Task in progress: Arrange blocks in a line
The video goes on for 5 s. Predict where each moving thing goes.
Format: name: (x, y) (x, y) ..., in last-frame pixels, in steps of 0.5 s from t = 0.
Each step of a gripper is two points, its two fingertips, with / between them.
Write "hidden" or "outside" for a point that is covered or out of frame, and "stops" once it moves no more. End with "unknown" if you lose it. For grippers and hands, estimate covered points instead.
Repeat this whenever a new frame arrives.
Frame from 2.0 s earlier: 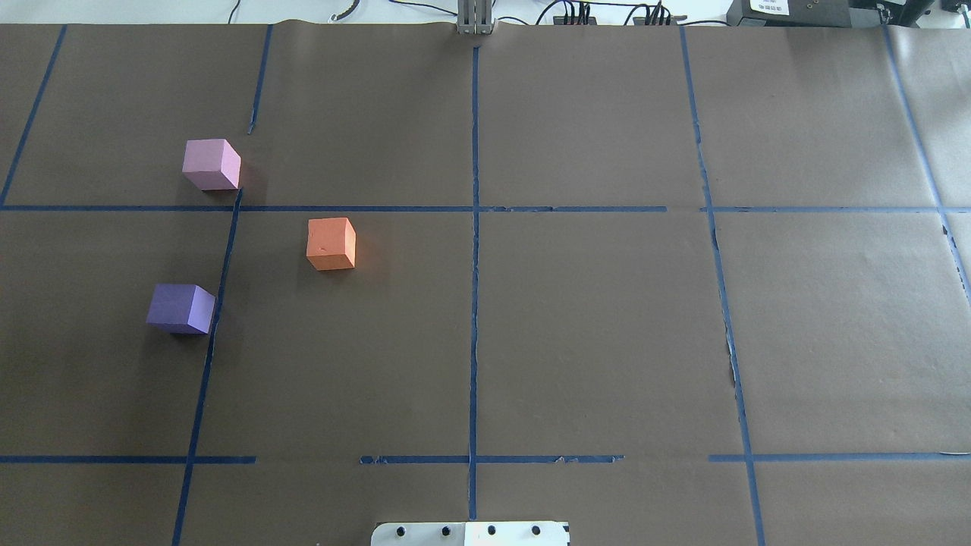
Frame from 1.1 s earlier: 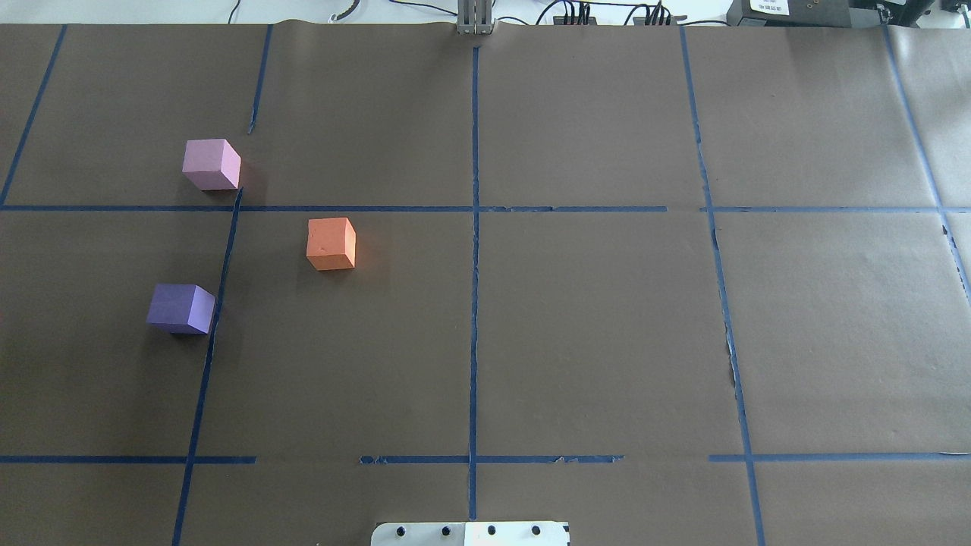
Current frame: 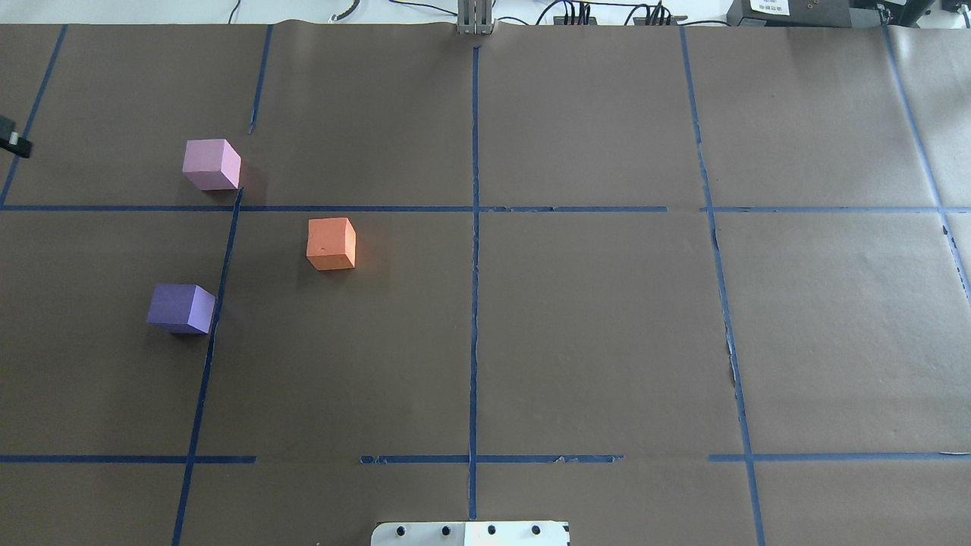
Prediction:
robot's left gripper: (6, 152)/(62, 154) (195, 173)/(249, 180) (278, 190)/(331, 201) (301, 221)/(356, 222) (298, 236)/(354, 234) (302, 249)/(356, 248) stops

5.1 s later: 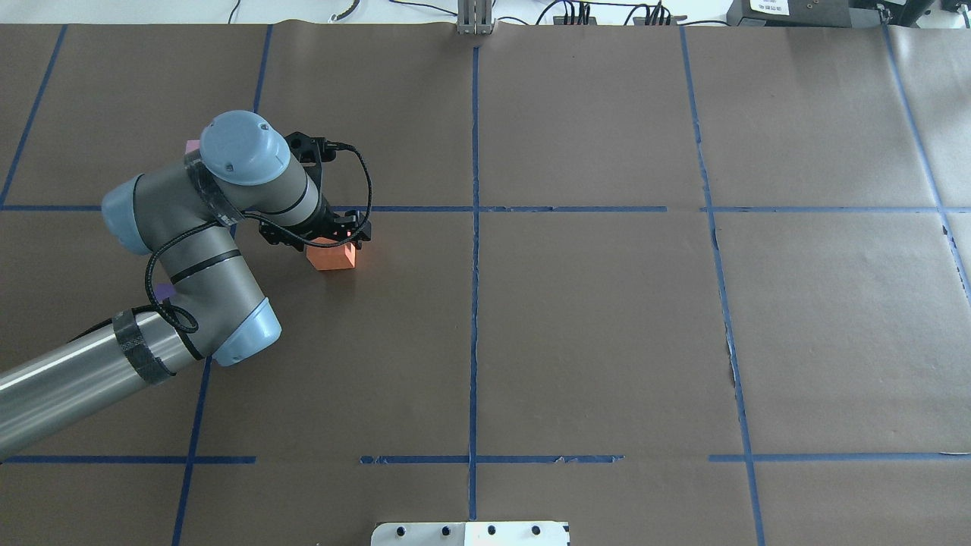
orange block: (331, 244) (322, 229) (267, 177) (205, 171) (167, 203) (196, 233) stops
robot's left gripper: (305, 247)/(357, 246) (312, 235)/(344, 233) (228, 154)/(264, 151) (128, 172)/(164, 171) (161, 206)/(193, 203) (191, 242)/(221, 241) stops

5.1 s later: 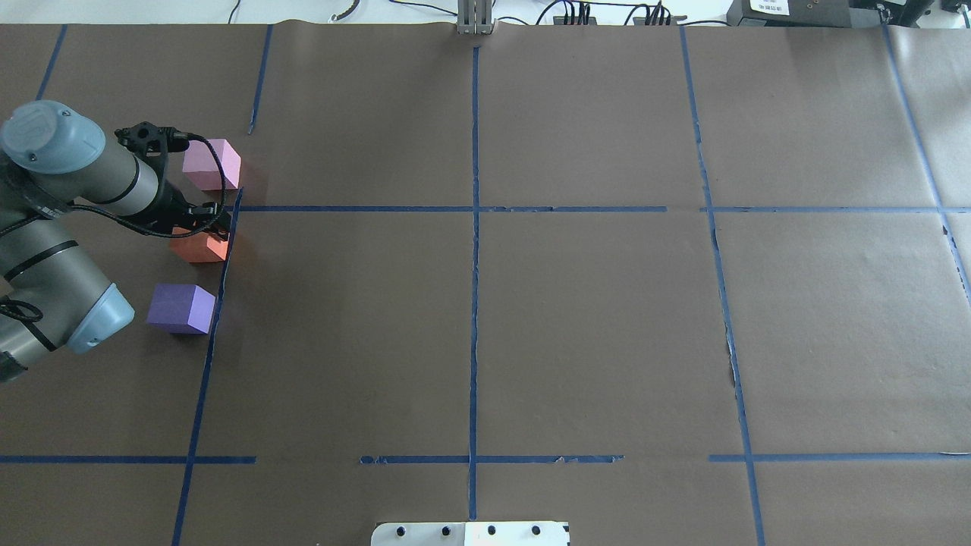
robot's left gripper: (181, 238)/(226, 238) (174, 232)/(227, 231) (139, 195)/(195, 192) (56, 158)/(118, 155) outside outside outside outside outside outside outside

